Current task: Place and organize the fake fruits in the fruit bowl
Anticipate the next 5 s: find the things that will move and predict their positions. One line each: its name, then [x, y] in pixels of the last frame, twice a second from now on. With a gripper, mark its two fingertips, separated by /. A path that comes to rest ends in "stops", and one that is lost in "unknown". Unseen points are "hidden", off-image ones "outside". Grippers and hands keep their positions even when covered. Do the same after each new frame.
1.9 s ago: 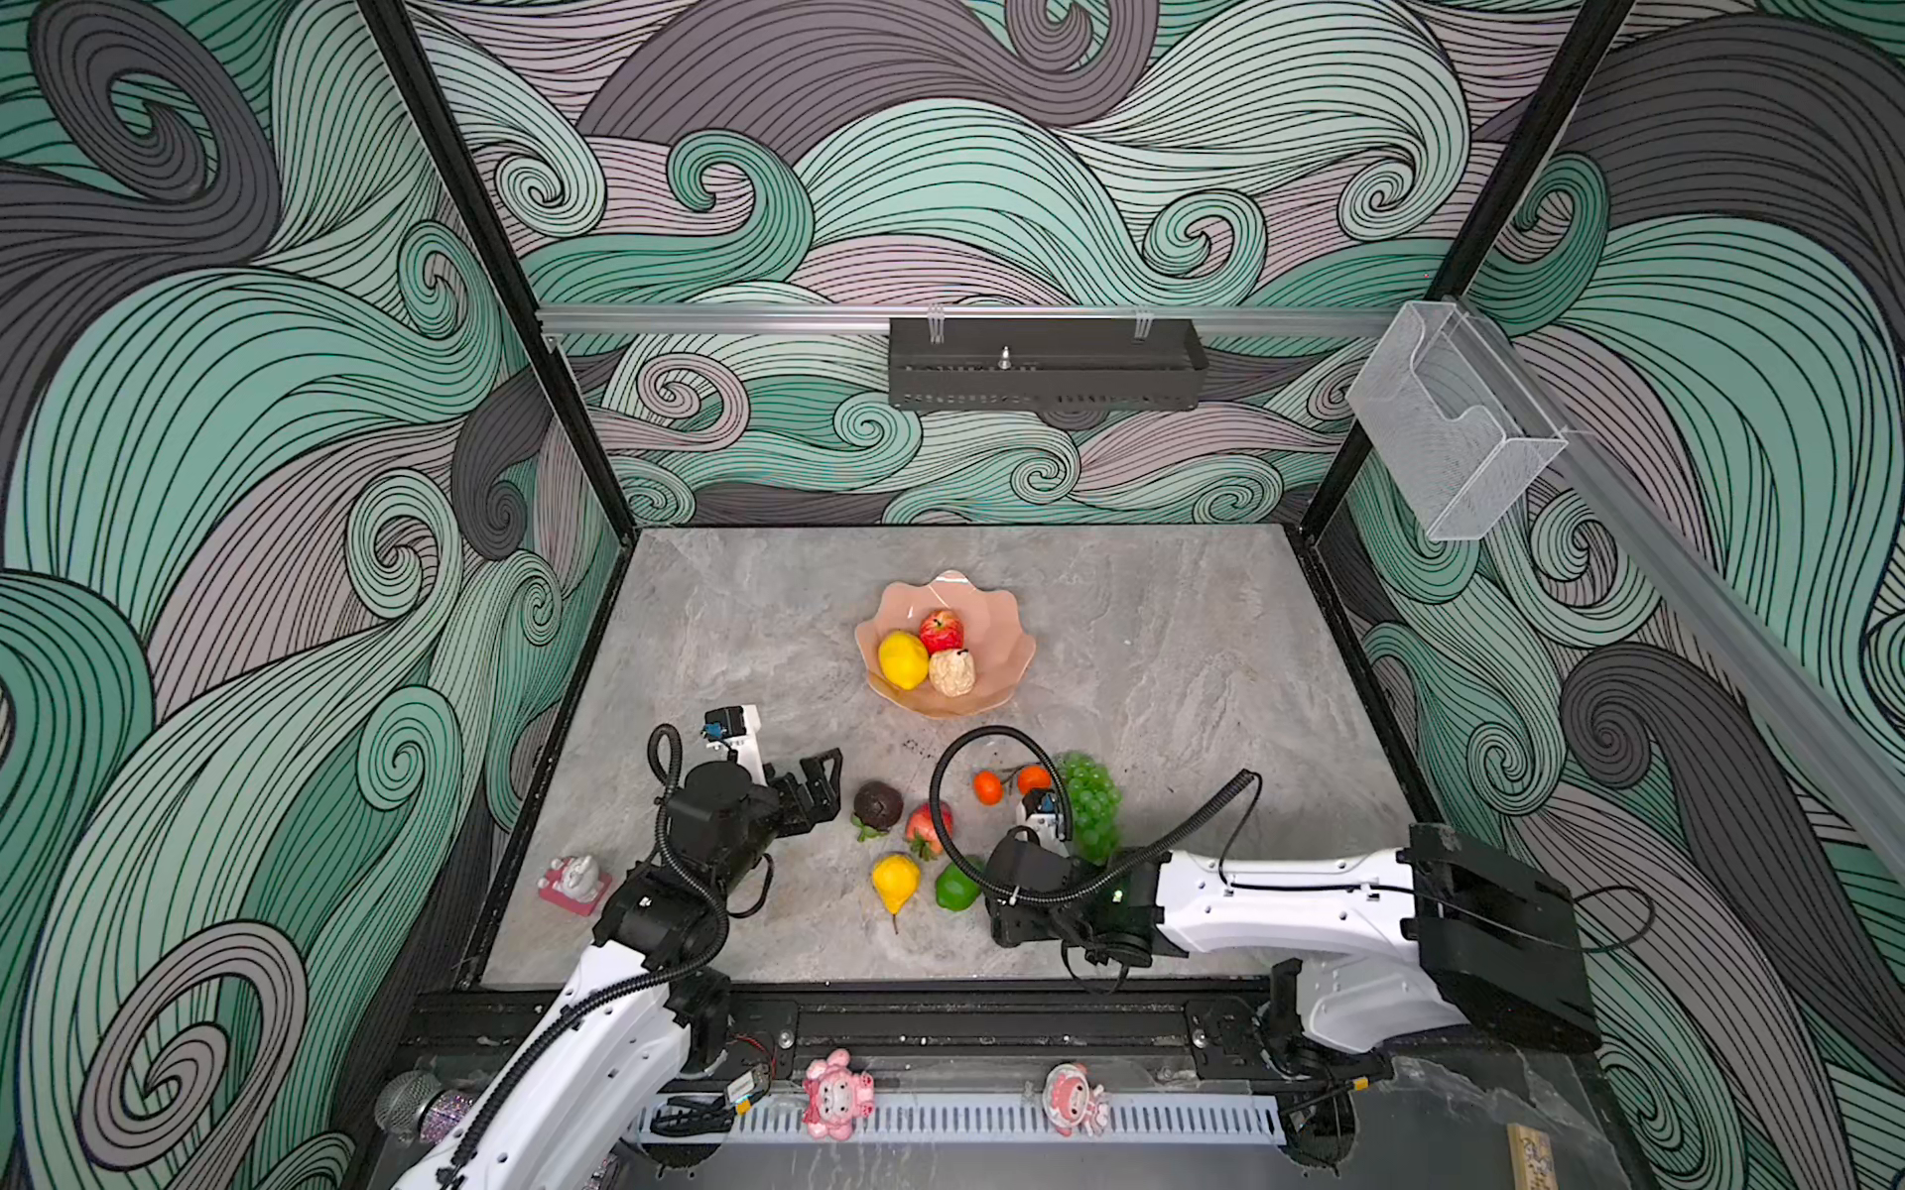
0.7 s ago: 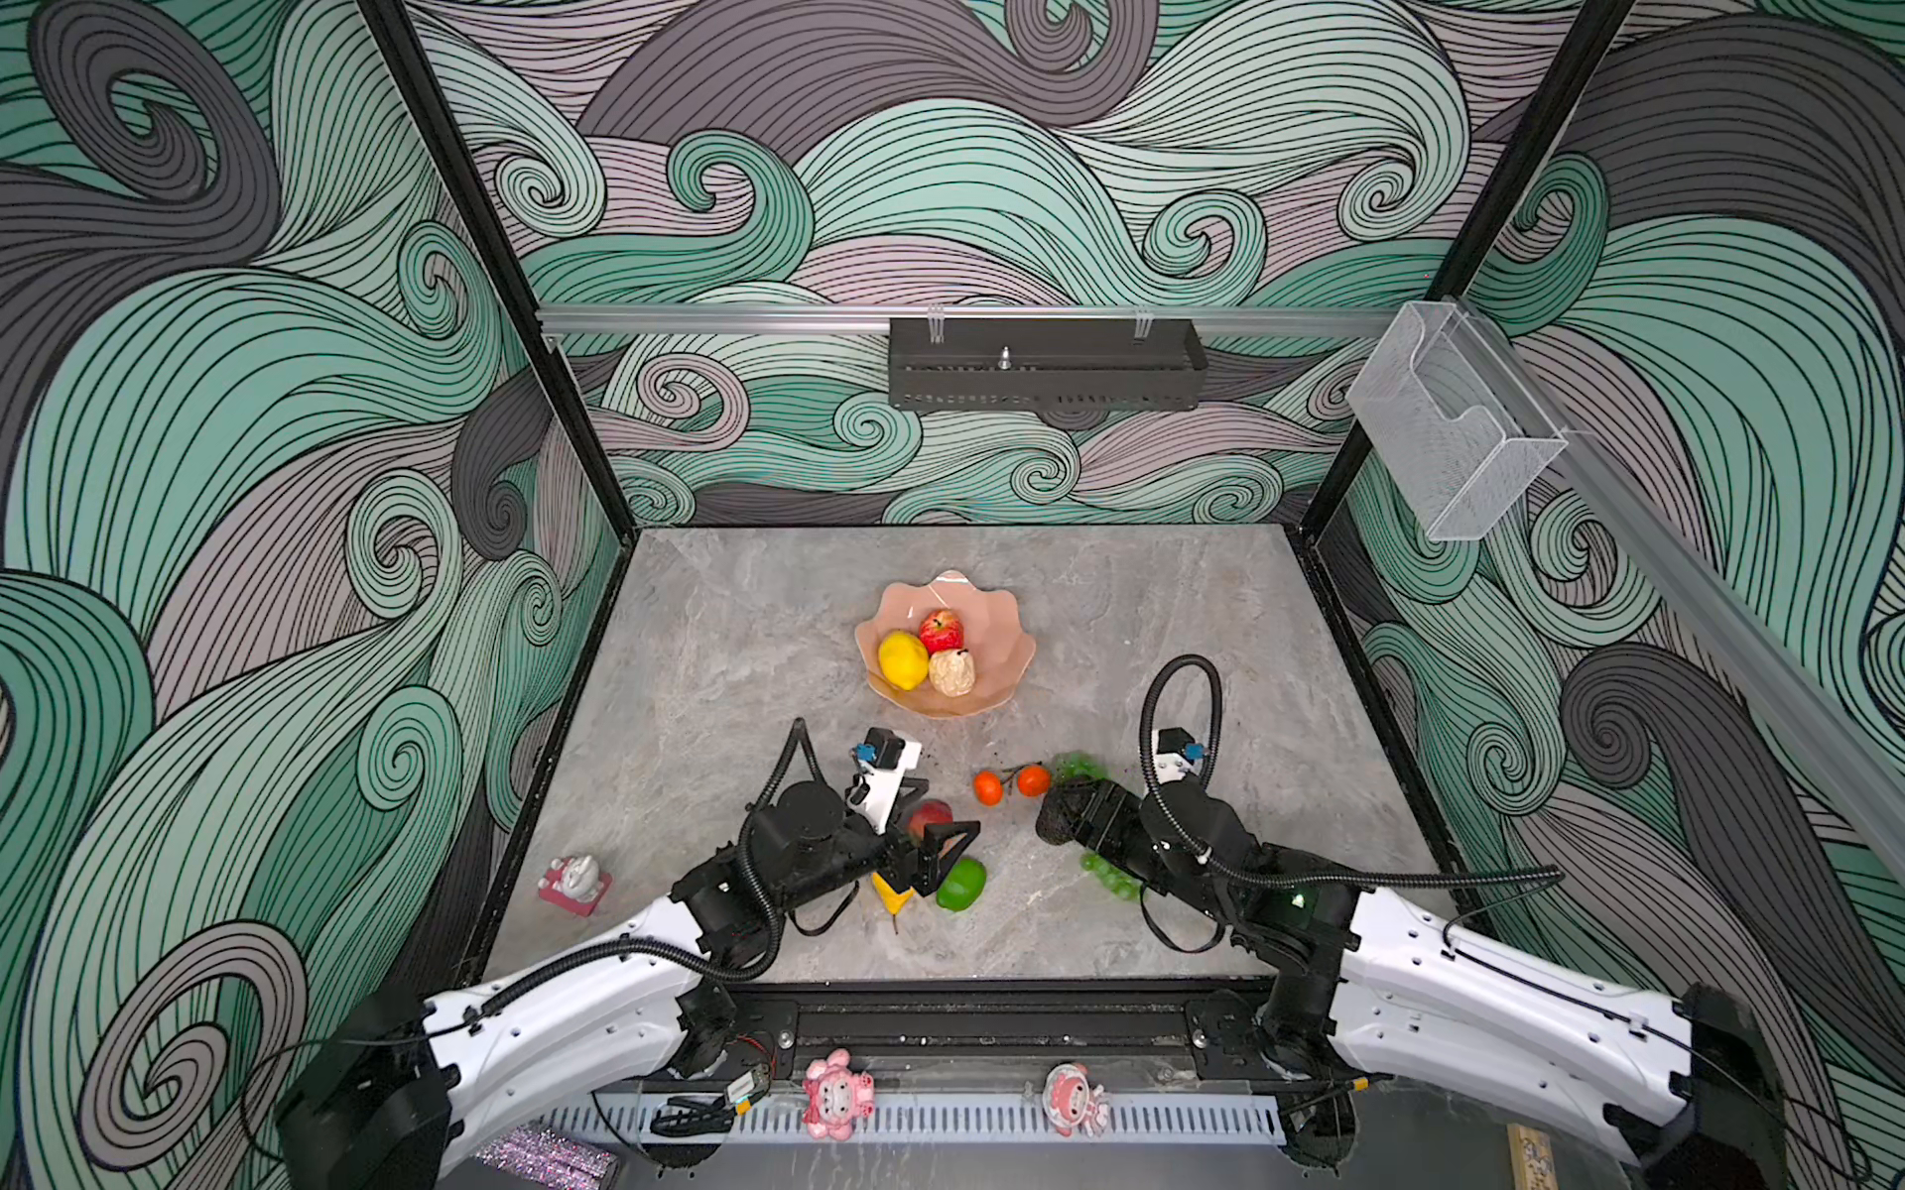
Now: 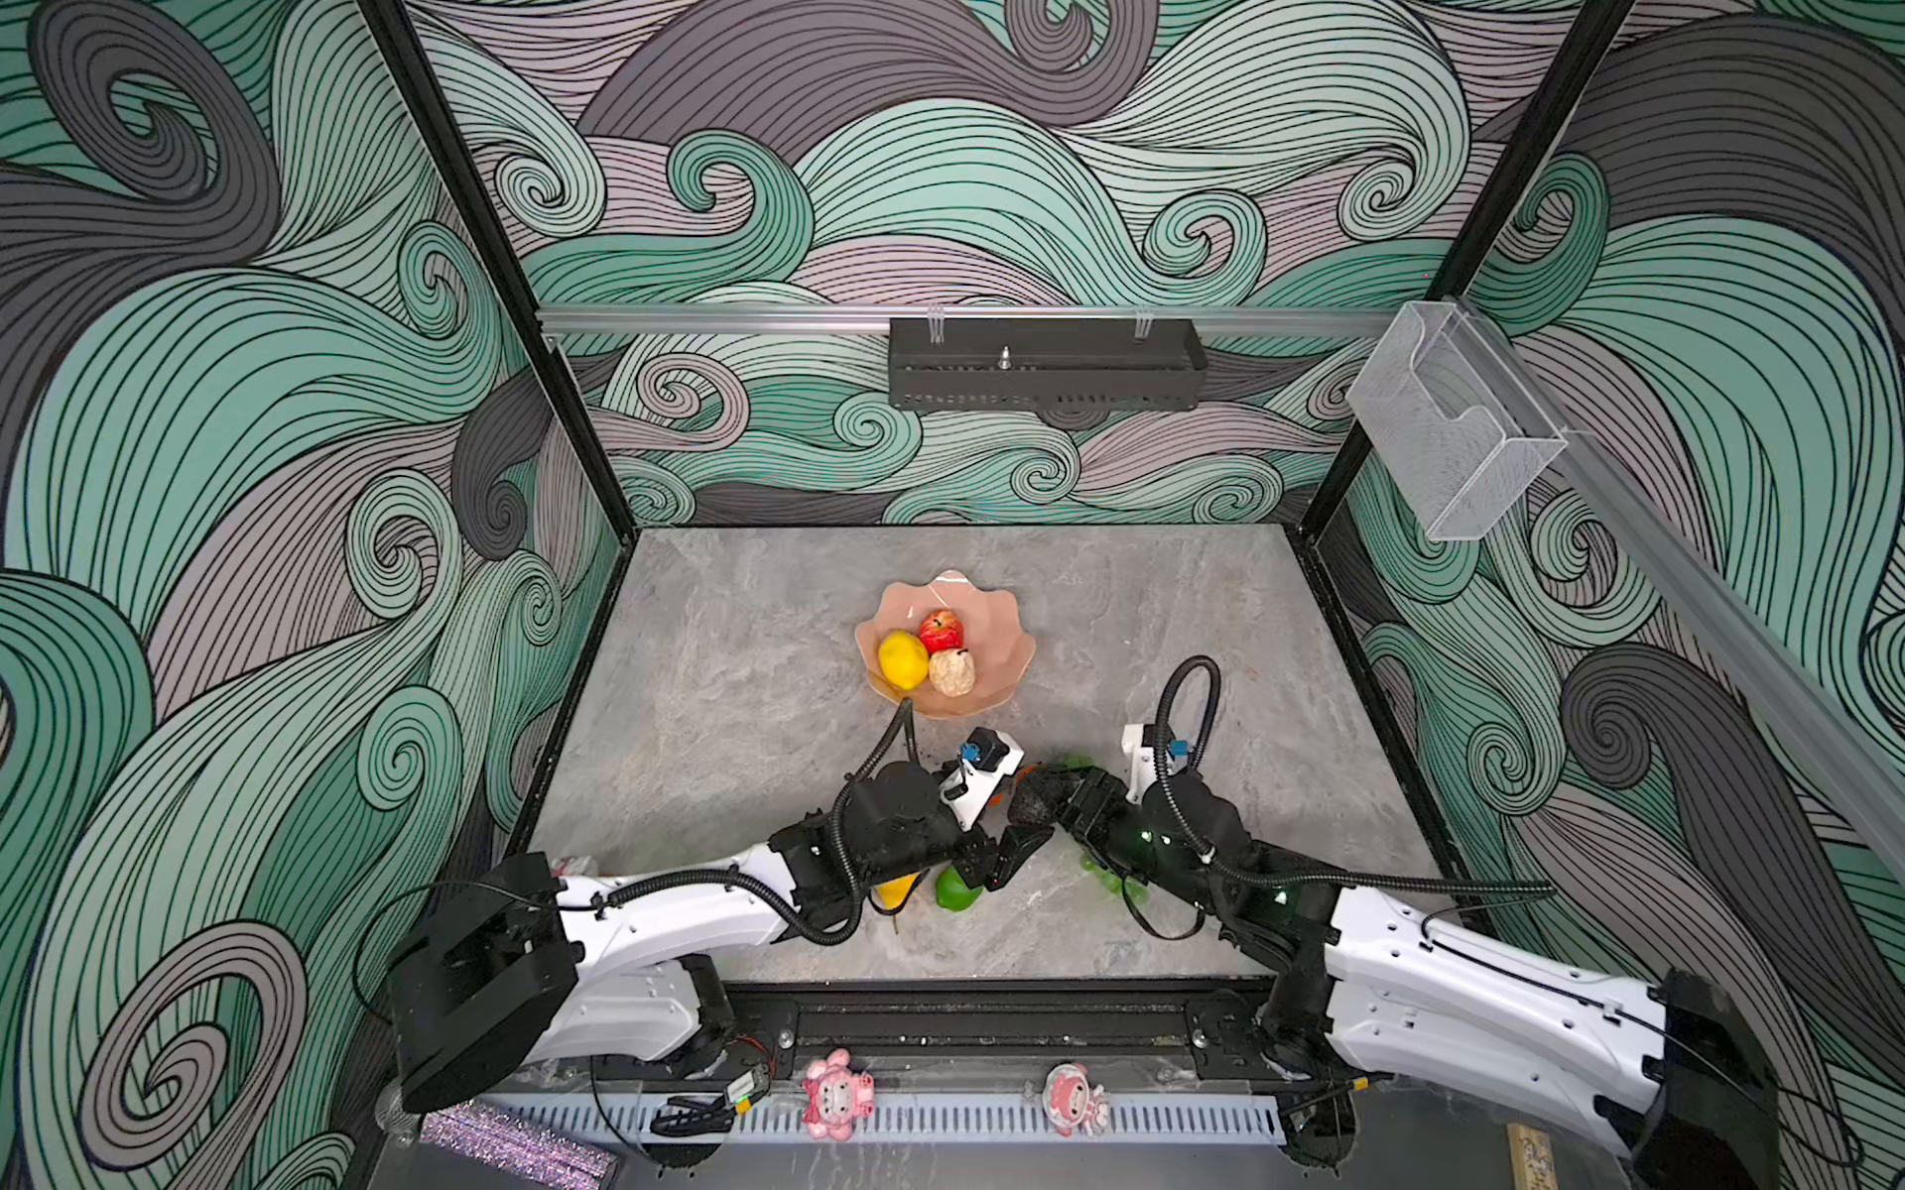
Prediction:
dark avocado: [1036, 797] [1033, 795] [1026, 778] [995, 664] hidden hidden hidden hidden hidden [982, 646] [982, 646]
robot's left gripper: [1011, 783]/[1051, 832] [1021, 789]/[1046, 820] [1006, 781]/[1033, 810] [967, 655]/[1001, 671] [982, 606]/[1016, 616] [982, 619]/[1016, 628] [971, 633]/[1005, 642] [969, 636]/[1005, 646] [965, 635]/[1008, 647] [958, 607]/[1017, 619] [842, 707]/[908, 712]
robot's right gripper: [1032, 778]/[1052, 801] [1027, 777]/[1045, 801] [1038, 773]/[1069, 810] [1112, 800]/[1152, 832] [1121, 826]/[1166, 858] [1124, 833]/[1171, 865] [1125, 838]/[1173, 869] [1124, 840]/[1173, 871] [1124, 841]/[1173, 873] [1122, 844]/[1175, 872] [1073, 847]/[1133, 856]

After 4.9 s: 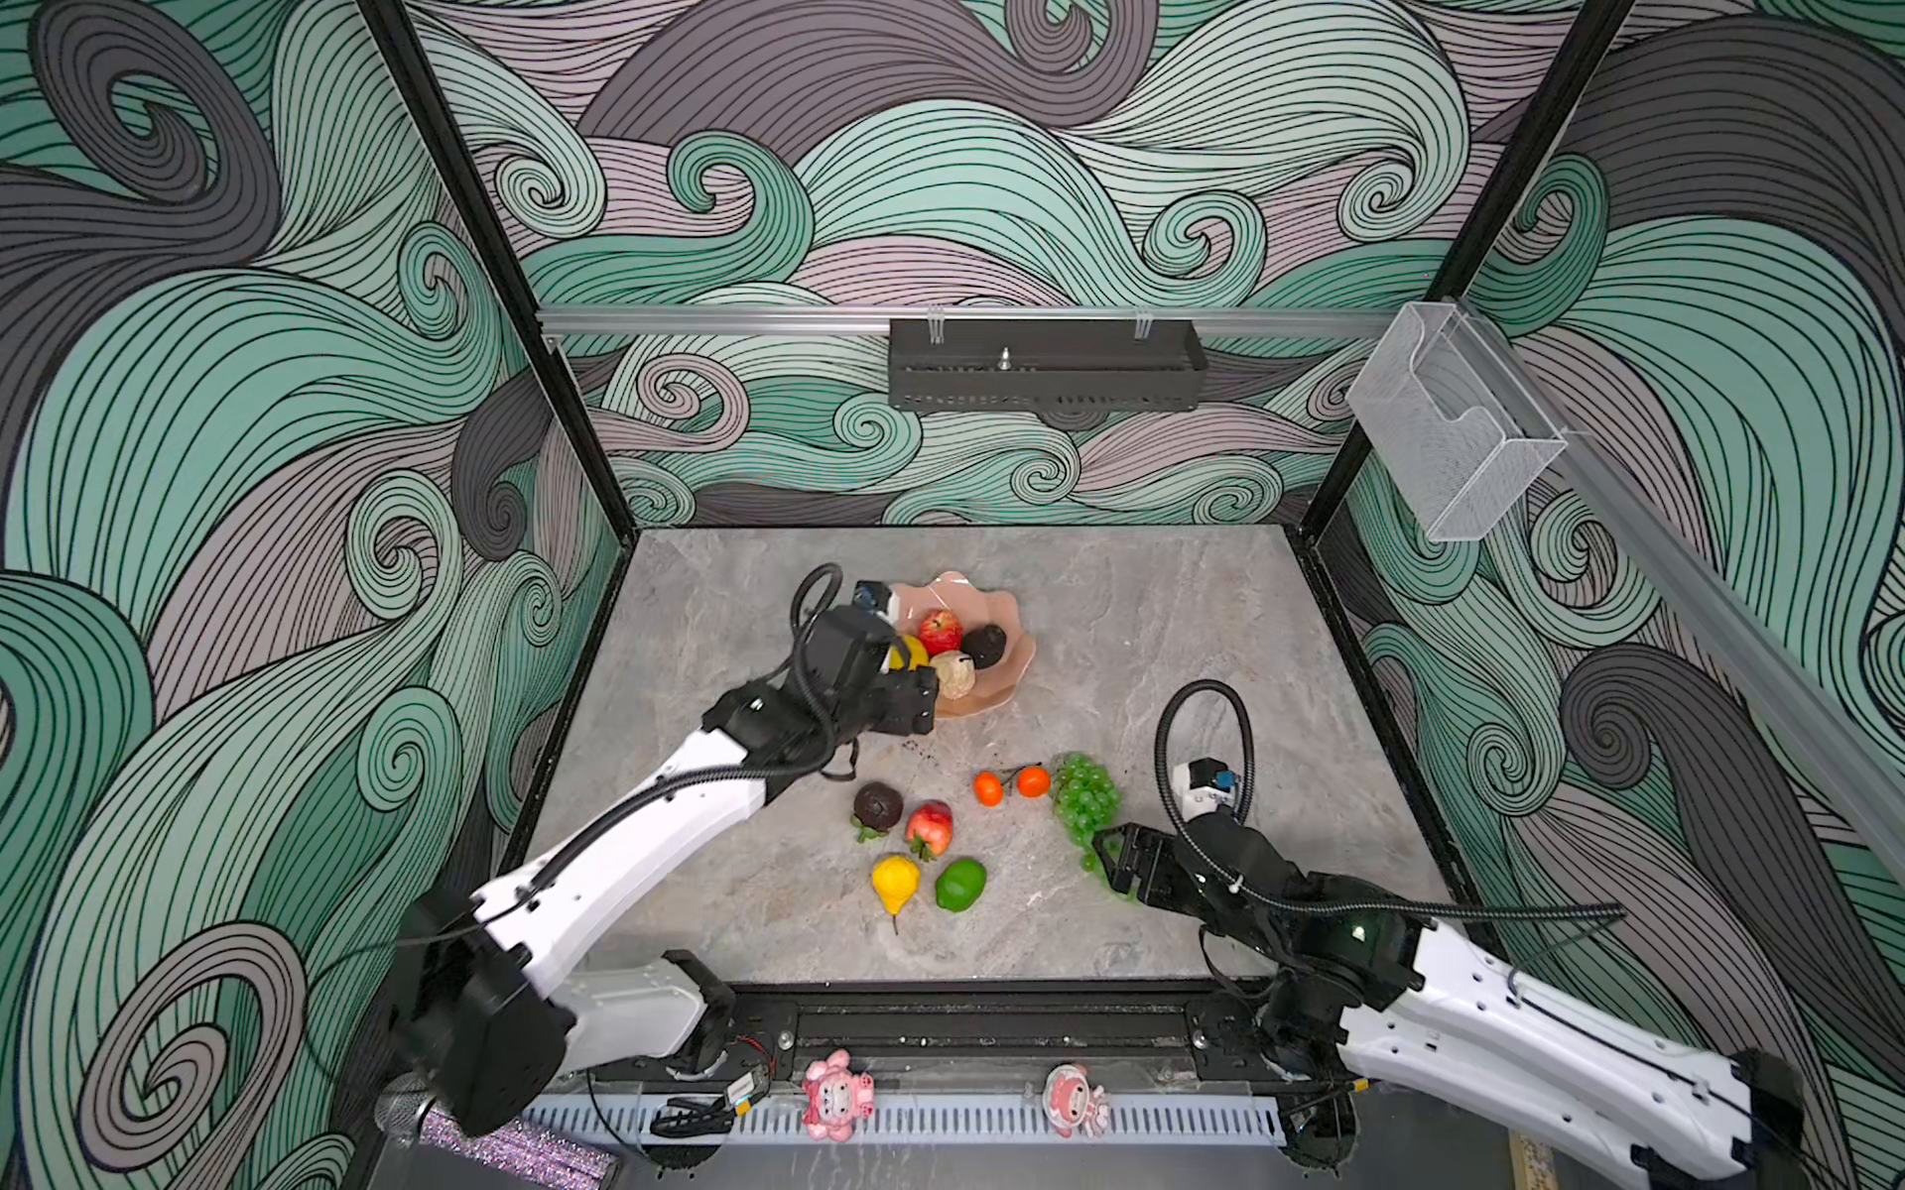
green lime: [958, 884] [958, 884] hidden hidden hidden hidden hidden [967, 833] [965, 820] [961, 808] [956, 797]
robot's left gripper: [870, 675]/[936, 682] [769, 769]/[837, 765] [750, 777]/[821, 772] [752, 777]/[824, 773] [754, 777]/[827, 773] [755, 777]/[827, 773] [774, 782]/[846, 779] [866, 782]/[924, 776] [918, 795]/[964, 786] [939, 807]/[976, 800] [953, 802]/[978, 799]
robot's right gripper: [1095, 840]/[1152, 856] [970, 870]/[1036, 862] [939, 882]/[1011, 871] [963, 882]/[1029, 872] [953, 885]/[1019, 875] [971, 882]/[1016, 875] [980, 870]/[1020, 864] [959, 854]/[994, 838] [939, 839]/[970, 818] [940, 818]/[971, 796] [942, 816]/[973, 795]

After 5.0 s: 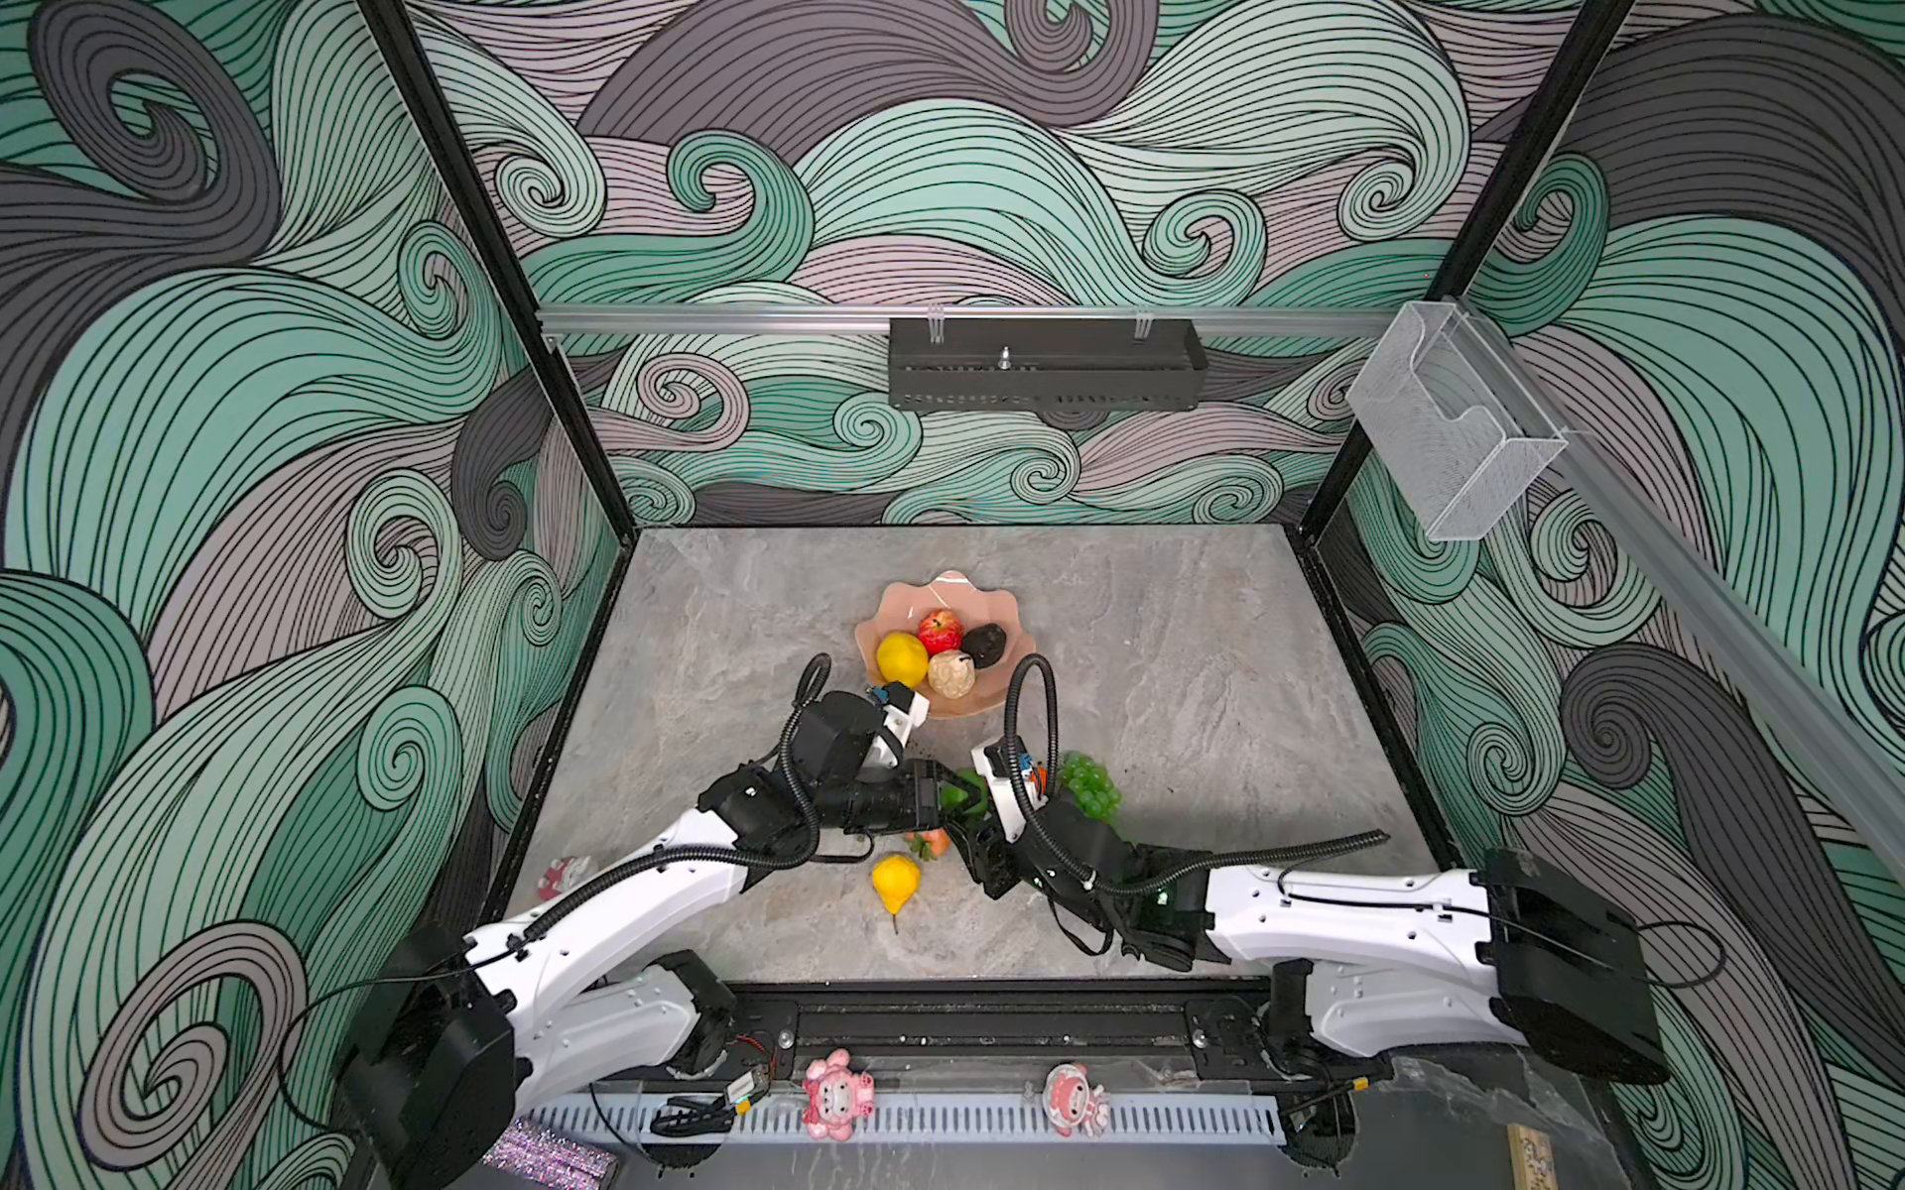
green lime: [956, 797] [950, 756] hidden hidden hidden [911, 622] stops
robot's left gripper: [953, 802]/[978, 799] [939, 755]/[968, 755] [932, 667]/[964, 671] [897, 595]/[927, 595] [892, 595]/[920, 595] [897, 608]/[923, 608] [893, 611]/[930, 611] [887, 604]/[929, 603] [852, 618]/[906, 610] [785, 749]/[843, 733] [734, 782]/[796, 769]
robot's right gripper: [942, 816]/[973, 795] [980, 806]/[1043, 775] [1090, 829]/[1160, 809] [1095, 848]/[1162, 822] [1091, 848]/[1157, 820] [1088, 849]/[1154, 821] [1087, 849]/[1153, 821] [1085, 849]/[1151, 821] [1076, 854]/[1141, 832] [1009, 839]/[1075, 825] [908, 855]/[974, 836]

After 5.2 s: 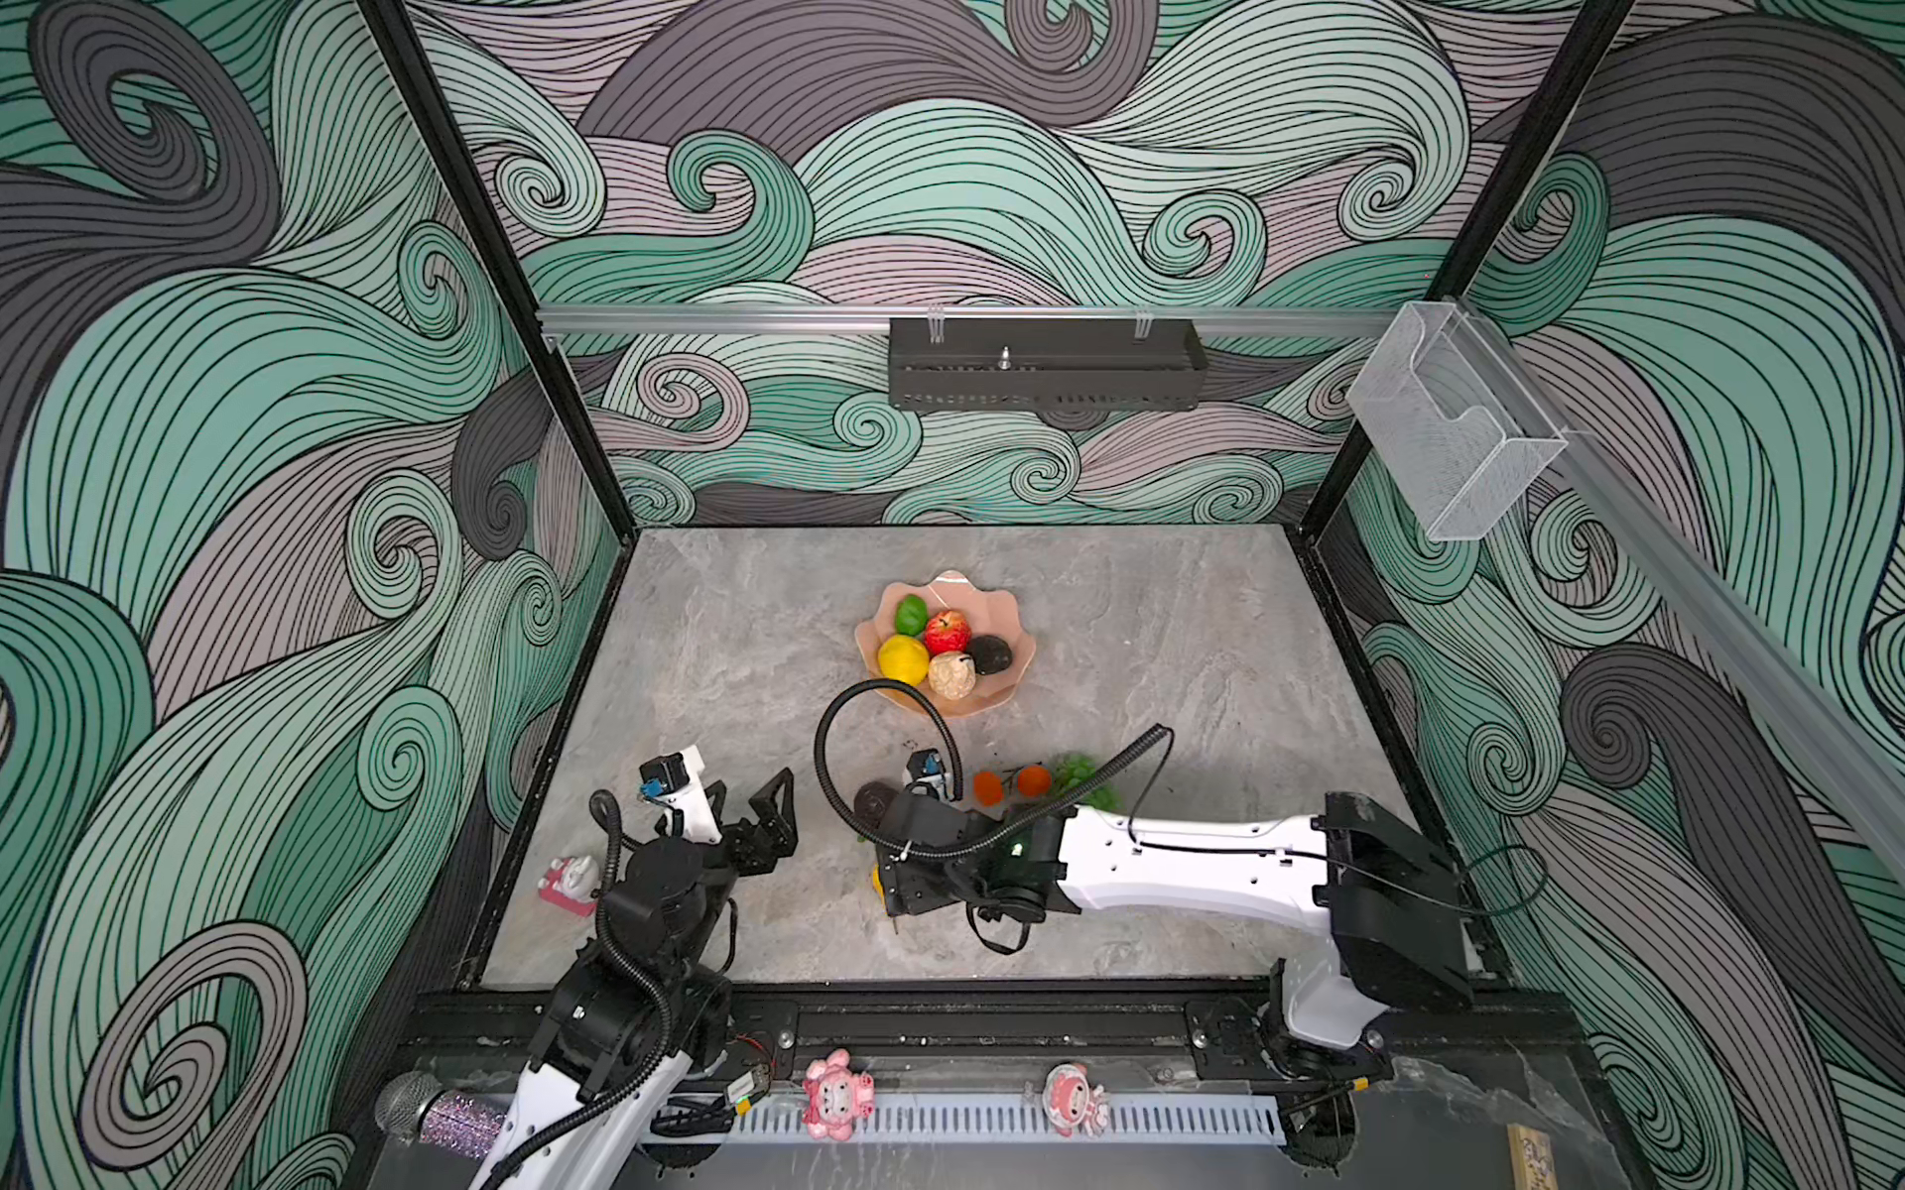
yellow pear: [896, 881] hidden hidden hidden hidden hidden [980, 825] [995, 798] [991, 791] stops
robot's left gripper: [725, 784]/[789, 772] [723, 787]/[788, 775] [722, 787]/[787, 776] [723, 789]/[788, 777] [723, 788]/[789, 777] [737, 787]/[801, 777] [839, 783]/[887, 793] [942, 791]/[979, 826] [976, 785]/[1008, 819] stops
robot's right gripper: [882, 875]/[947, 858] [869, 889]/[932, 877] [875, 884]/[932, 876] [871, 871]/[919, 866] [873, 870]/[914, 866] [902, 873]/[943, 868] [976, 808]/[1014, 817] [995, 781]/[1024, 800] [988, 782]/[1010, 804] stops

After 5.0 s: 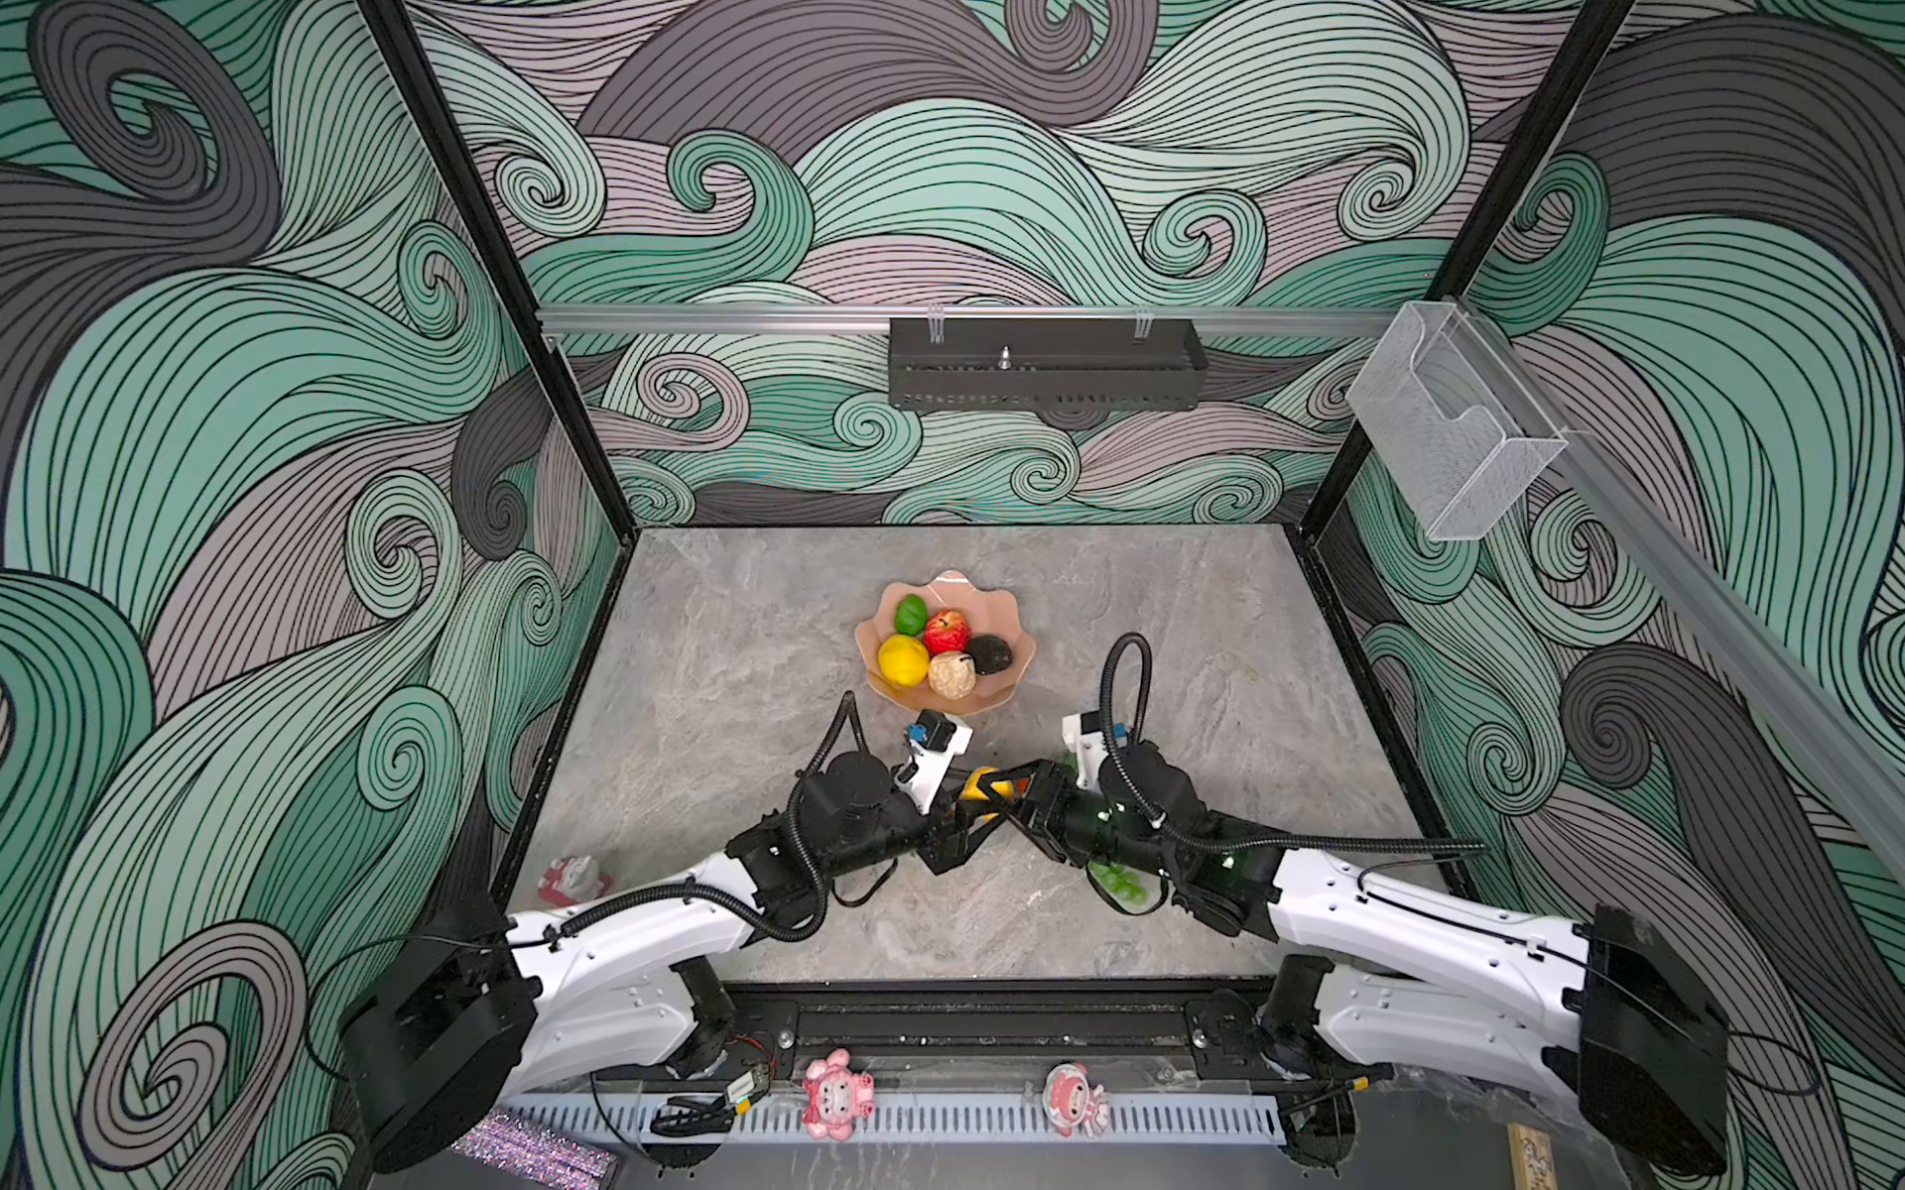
yellow pear: [985, 788] [980, 725] [974, 661] hidden hidden hidden hidden hidden [985, 619] stops
robot's left gripper: [982, 781]/[1009, 809] [970, 762]/[1001, 787] [951, 673]/[987, 690] [950, 599]/[985, 609] [971, 592]/[1003, 603] [974, 602]/[1005, 614] [970, 604]/[1005, 618] [966, 604]/[1007, 620] [954, 576]/[1005, 591] [838, 680]/[900, 677] [735, 771]/[801, 756]
robot's right gripper: [979, 786]/[998, 807] [1002, 779]/[1040, 810] [1100, 802]/[1153, 821] [1113, 844]/[1169, 862] [1112, 854]/[1170, 873] [1110, 856]/[1168, 876] [1106, 853]/[1164, 874] [1106, 854]/[1164, 875] [1103, 856]/[1161, 877] [1047, 844]/[1107, 852] [924, 828]/[985, 810]

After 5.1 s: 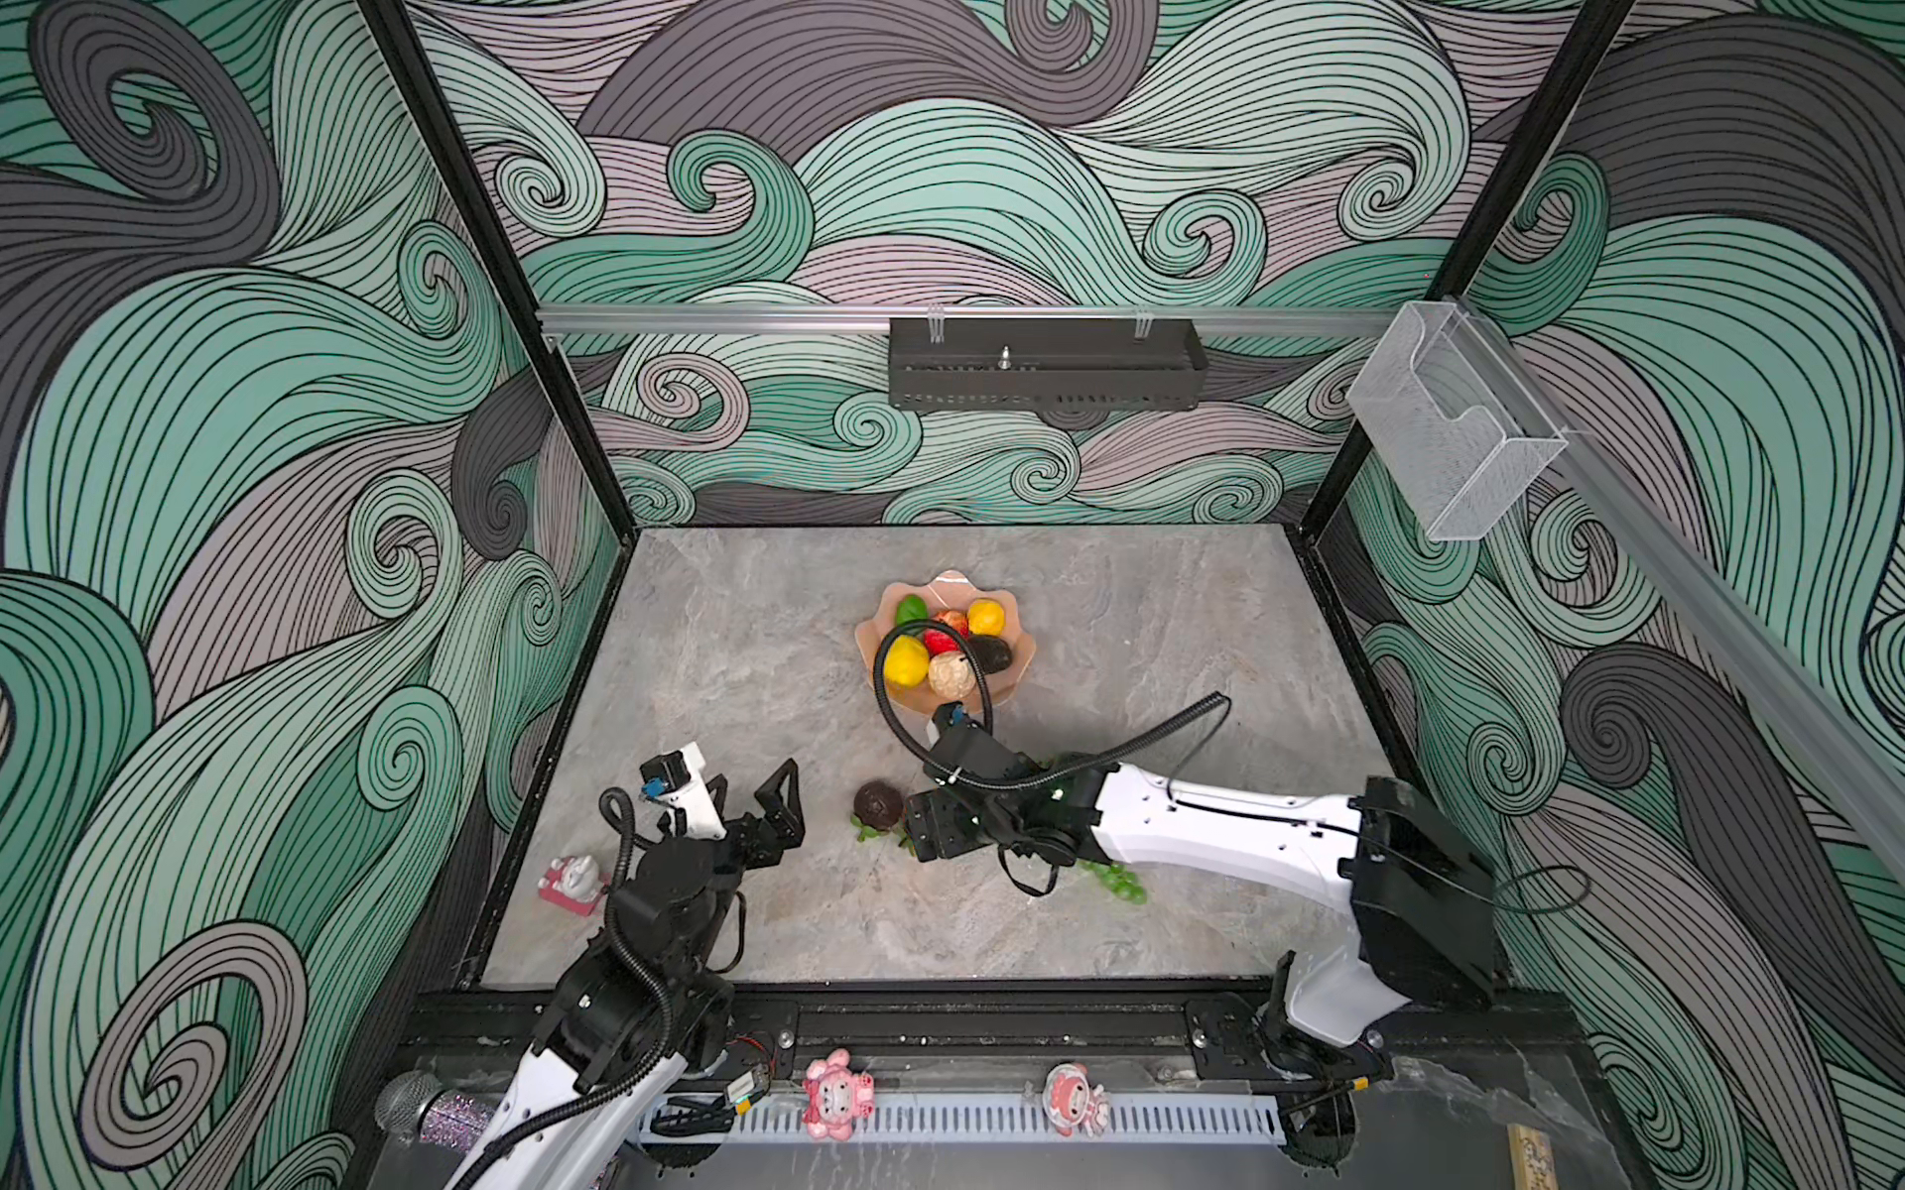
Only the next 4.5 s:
dark purple mangosteen: [878, 806] hidden [878, 806] [876, 810] [869, 819] [863, 826] [863, 824] [886, 793] [985, 765] [1021, 768]
robot's left gripper: [726, 778]/[794, 764] [717, 786]/[787, 771] [718, 789]/[789, 774] [721, 789]/[793, 774] [723, 788]/[795, 773] [722, 790]/[792, 774] [725, 792]/[795, 777] [753, 791]/[817, 778] [858, 793]/[904, 787] [947, 773]/[976, 782]
robot's right gripper: [905, 823]/[967, 805] [854, 807]/[909, 789] [859, 793]/[907, 779] [853, 800]/[893, 789] [845, 803]/[888, 793] [833, 826]/[881, 811] [837, 826]/[879, 814] [853, 778]/[895, 769] [981, 744]/[1020, 750] [1004, 746]/[1032, 766]

